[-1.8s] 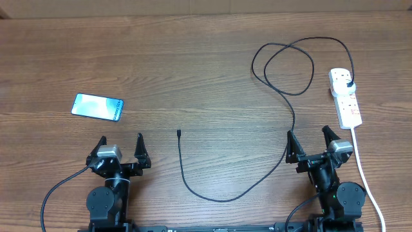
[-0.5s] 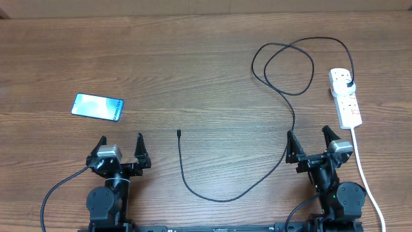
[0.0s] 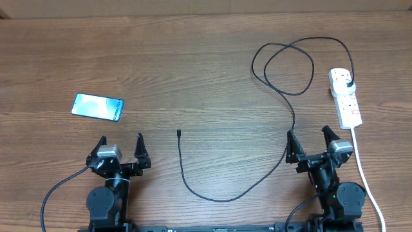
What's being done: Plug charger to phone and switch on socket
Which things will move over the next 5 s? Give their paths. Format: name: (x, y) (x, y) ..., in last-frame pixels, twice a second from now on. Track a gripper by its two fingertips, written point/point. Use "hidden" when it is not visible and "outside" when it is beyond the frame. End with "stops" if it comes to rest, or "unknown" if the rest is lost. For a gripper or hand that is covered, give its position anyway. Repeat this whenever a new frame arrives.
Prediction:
robot's left gripper: (106, 138)/(139, 135) (106, 138)/(139, 135) (106, 138)/(140, 135) (106, 138)/(140, 135) (106, 138)/(140, 135) (106, 138)/(140, 135) (106, 138)/(139, 134) (111, 133)/(146, 134) (109, 107)/(145, 109) (108, 79)/(144, 77) (118, 67)/(152, 65)

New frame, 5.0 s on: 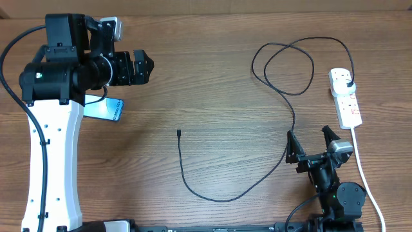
smartphone with blue screen: (97, 107) (97, 107) (97, 107) (97, 107) (97, 107) (97, 107) (97, 107) (98, 104) (112, 98) (146, 95) (168, 97)
robot's left gripper: (118, 67)/(152, 65) (118, 60)/(148, 50) (107, 90)/(128, 66) (95, 113)/(111, 89) (94, 118)/(108, 94) (94, 117)/(108, 93) (96, 120)/(110, 97) (96, 117)/(109, 98) (103, 108)/(120, 95) (137, 98)/(158, 95) (162, 101)/(183, 101)

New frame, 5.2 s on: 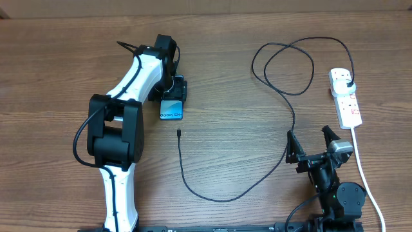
smartphone with blue screen: (172, 97) (173, 96) (181, 82) (188, 80) (194, 82) (195, 83) (203, 84) (204, 78) (205, 73) stops
robot's left gripper: (162, 101)/(182, 100) (162, 99)/(183, 97) (170, 80)/(191, 77) (181, 86)/(200, 76) (190, 90)/(208, 76) (191, 92)/(208, 78) (201, 93)/(215, 74) (208, 87)/(218, 64) (203, 83)/(210, 58) stops

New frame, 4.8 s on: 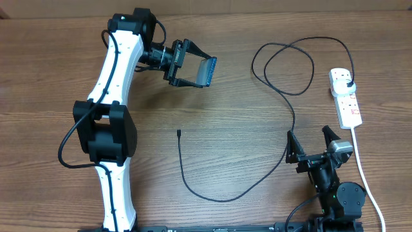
smartphone with blue screen: (206, 72) (201, 70) (197, 70) (196, 70) (194, 70) (194, 70) (190, 72) (180, 79) (178, 79) (175, 80) (173, 81)
robot's left gripper: (203, 83)/(210, 58) (200, 83)/(207, 58) (195, 81)/(201, 57) (193, 81)/(200, 57) (193, 81)/(199, 57) (193, 81)/(198, 57) (188, 83)/(194, 61) (178, 89)/(185, 68) (169, 90)/(176, 70) (162, 90)/(170, 70) (168, 91)/(176, 71)
robot's right gripper: (290, 132)/(323, 127) (290, 132)/(323, 127) (291, 132)/(323, 127) (290, 128)/(320, 123) (296, 104)/(330, 103) (299, 79)/(335, 82) (291, 51)/(321, 57) (269, 55)/(291, 69) (230, 64)/(252, 73) (205, 68)/(225, 78) (196, 76)/(214, 88)

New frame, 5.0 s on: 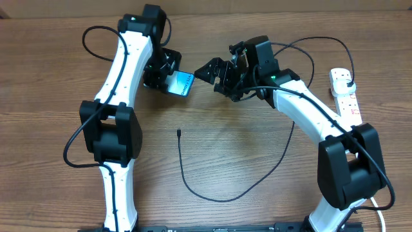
smartphone with blue screen: (173, 81) (180, 82) (188, 83) (193, 84) (194, 84) (194, 84) (194, 84) (195, 84) (200, 82) (213, 72) (226, 45)
robot's left gripper: (168, 91)/(176, 71) (178, 91)/(187, 72) (189, 92)/(198, 72) (195, 93)/(205, 73) (197, 93)/(206, 73) (197, 93)/(206, 73) (197, 93)/(206, 73) (197, 93)/(206, 73) (194, 94)/(206, 69) (187, 86)/(205, 61) (195, 58)/(208, 32)
robot's right gripper: (196, 76)/(214, 88) (192, 84)/(208, 93) (196, 84)/(206, 90) (197, 84)/(204, 88) (199, 84)/(203, 87) (200, 85)/(202, 87) (200, 85)/(202, 86) (201, 86)/(202, 86) (206, 83)/(206, 84) (216, 78)/(216, 78) (227, 43)/(227, 43)

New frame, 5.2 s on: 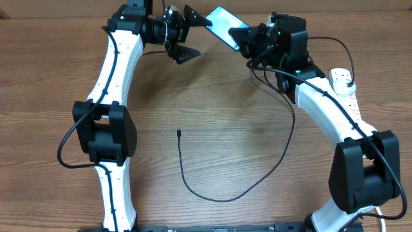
smartphone with blue screen: (229, 29) (225, 14) (212, 20) (214, 24) (212, 27) (200, 30) (186, 34) (165, 38) (156, 39) stops
robot's left gripper: (200, 51)/(210, 22) (205, 28)/(209, 2) (207, 23)/(210, 7) (208, 17)/(209, 12) (208, 15)/(208, 14) (204, 15)/(204, 15) (174, 27)/(174, 27) (151, 29)/(151, 29) stops
robot's right gripper: (231, 33)/(231, 33) (227, 20)/(227, 20) (215, 26)/(215, 26) (216, 29)/(216, 29) (218, 24)/(217, 33) (216, 25)/(219, 42) (212, 55)/(225, 69) (202, 92)/(219, 97) (182, 130)/(197, 131) (173, 139)/(186, 137) (174, 138)/(183, 136)

